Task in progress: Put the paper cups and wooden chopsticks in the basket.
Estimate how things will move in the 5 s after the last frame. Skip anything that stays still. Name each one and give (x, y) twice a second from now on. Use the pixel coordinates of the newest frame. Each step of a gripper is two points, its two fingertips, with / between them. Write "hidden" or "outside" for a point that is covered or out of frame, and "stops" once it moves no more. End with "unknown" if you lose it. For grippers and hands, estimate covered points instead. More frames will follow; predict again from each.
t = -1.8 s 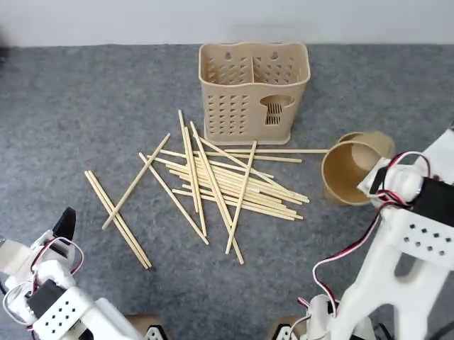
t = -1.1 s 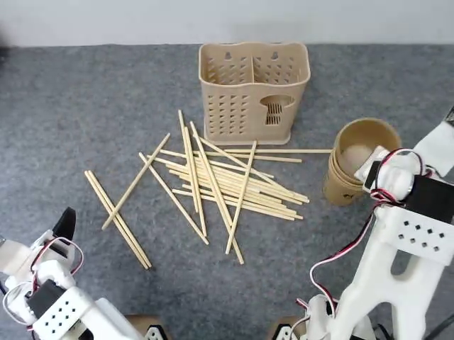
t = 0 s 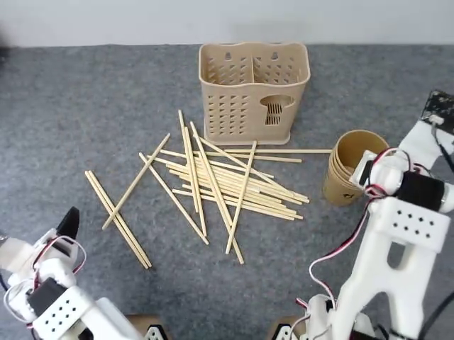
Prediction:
brown paper cup: (354, 163) (359, 156) (355, 163) (353, 163) (350, 162) (344, 147) (336, 105) (312, 82) (288, 58) (284, 53) (285, 52)
stack of brown paper cups: (350, 169) (355, 164) (351, 169) (350, 169) (348, 168) (343, 153) (335, 109) (310, 86) (285, 63) (281, 58) (281, 57)
left gripper: (73, 207)/(78, 210) (104, 200)/(108, 205) (104, 200)/(108, 205) (104, 201)/(109, 205) stops
right gripper: (367, 171)/(382, 181) (369, 159)/(375, 164) (367, 169)/(374, 174) (362, 171)/(369, 176) (358, 171)/(365, 176) (358, 159)/(364, 164) (352, 129)/(358, 134) (326, 104)/(332, 108) (300, 78)/(307, 82) (298, 70)/(312, 77) (295, 78)/(311, 85)

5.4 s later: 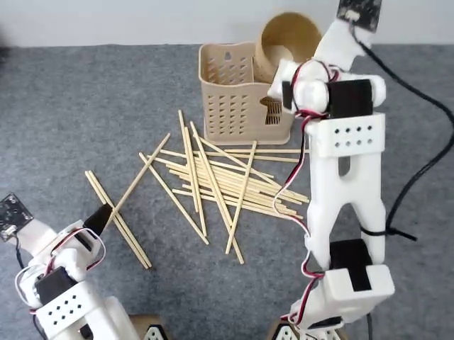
brown paper cup: (287, 48) (283, 55) (280, 61) stops
stack of brown paper cups: (283, 55) (281, 65) (279, 75) stops
left gripper: (106, 204)/(111, 208) (90, 199)/(95, 202) (74, 195)/(78, 196) (74, 201)/(80, 202) (78, 207)/(85, 208) (85, 218)/(90, 218) (93, 236)/(98, 236) (96, 243)/(102, 243) stops
right gripper: (287, 76)/(305, 80) (289, 101)/(308, 104) (292, 126)/(311, 128) (292, 155)/(311, 156) (290, 178)/(307, 178) (268, 188)/(284, 186) (226, 189)/(241, 183) (206, 183)/(220, 176) (203, 180)/(217, 174) (201, 178)/(215, 172) (202, 183)/(216, 178)

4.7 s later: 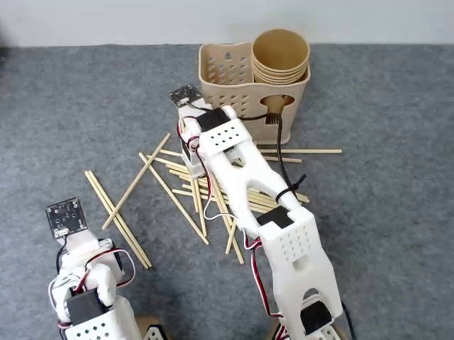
wooden chopstick: (211, 176) (211, 177) (212, 173) (209, 140) (202, 76) (215, 50) (226, 62) (220, 88) (216, 91) stops
wooden chopstick: (221, 208) (222, 207) (218, 209) (212, 213) stops
right gripper: (200, 177)/(214, 171) (205, 182)/(215, 178) (209, 176)/(215, 173) (204, 135)/(210, 133) (191, 52)/(199, 50) (205, 18)/(213, 16) (221, 34)/(231, 31) (216, 71)/(233, 65) (199, 144)/(215, 138) (183, 182)/(198, 175) (189, 178)/(198, 174)

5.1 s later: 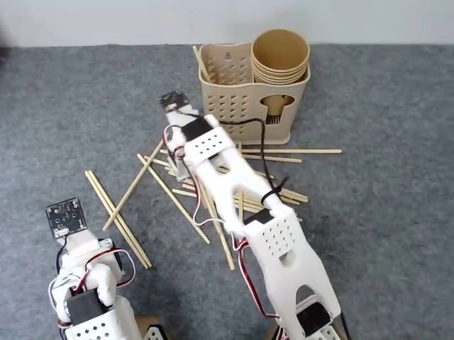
wooden chopstick: (199, 181) (184, 141) (169, 101) (174, 61) (207, 21) hidden (232, 23) (247, 40) (248, 43) (222, 32) (233, 46)
wooden chopstick: (187, 161) (181, 162) (174, 164) (170, 160) (171, 151) (166, 152) stops
right gripper: (190, 177)/(198, 174) (183, 153)/(190, 149) (175, 128)/(182, 125) (178, 82)/(185, 79) (196, 3)/(206, 0) (216, 0)/(224, 0) (223, 12)/(233, 11) (240, 37)/(251, 34) (241, 43)/(252, 41) (215, 23)/(224, 19) (228, 40)/(236, 36)

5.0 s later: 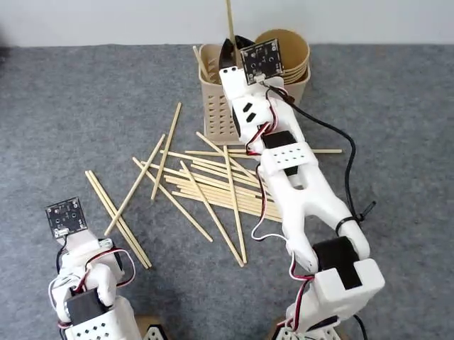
wooden chopstick: (233, 46) (213, 71) (219, 95) (219, 95) (219, 95) (218, 93) (217, 91) (218, 83) (219, 76) stops
wooden chopstick: (235, 204) (235, 204) (235, 204) (235, 204) (235, 204) (235, 204) (235, 204) (232, 213) (225, 215) (209, 173) (207, 93)
wooden chopstick: (211, 214) (211, 214) (211, 214) (211, 214) (211, 214) (211, 214) (211, 214) (209, 216) (206, 218) (203, 221) (203, 221)
wooden chopstick: (225, 193) (225, 193) (225, 193) (225, 193) (225, 193) (225, 193) (225, 193) (222, 198) (217, 207) (207, 220) (207, 220)
left gripper: (96, 243)/(102, 243) (96, 243)/(102, 243) (96, 243)/(102, 243) (96, 243)/(102, 243) (85, 246)/(91, 246) (90, 240)/(96, 240) (96, 229)/(101, 230) stops
right gripper: (228, 40)/(236, 36) (233, 44)/(254, 39) (223, 110)/(246, 104) (238, 178)/(260, 170) (236, 190)/(255, 182) (225, 185)/(242, 177) (215, 177)/(231, 170) (216, 187)/(227, 182) (212, 192)/(219, 189) (198, 154)/(205, 151) (198, 68)/(207, 65)

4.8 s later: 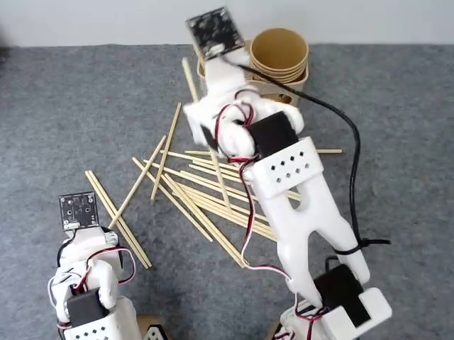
wooden chopstick: (207, 135) (208, 32) (228, 39) (223, 52) (219, 66) (216, 74) (216, 74) (216, 74) (216, 74) hidden hidden
wooden chopstick: (203, 221) (203, 221) (203, 221) (203, 221) (203, 221) (203, 221) (203, 221) (204, 220) (203, 169) (205, 68) (201, 30)
wooden chopstick: (207, 220) (207, 220) (207, 220) (207, 220) (207, 220) (207, 220) (207, 220) (206, 219) (206, 169) (208, 68) (204, 30)
right gripper: (196, 112)/(204, 108) (201, 1)/(211, 0) (211, 0)/(226, 0) (202, 70)/(217, 67) (194, 141)/(209, 133) (186, 191)/(201, 181) (180, 212)/(194, 201) (185, 203)/(192, 198) (188, 152)/(196, 147) (190, 46)/(201, 42) (184, 2)/(196, 0)

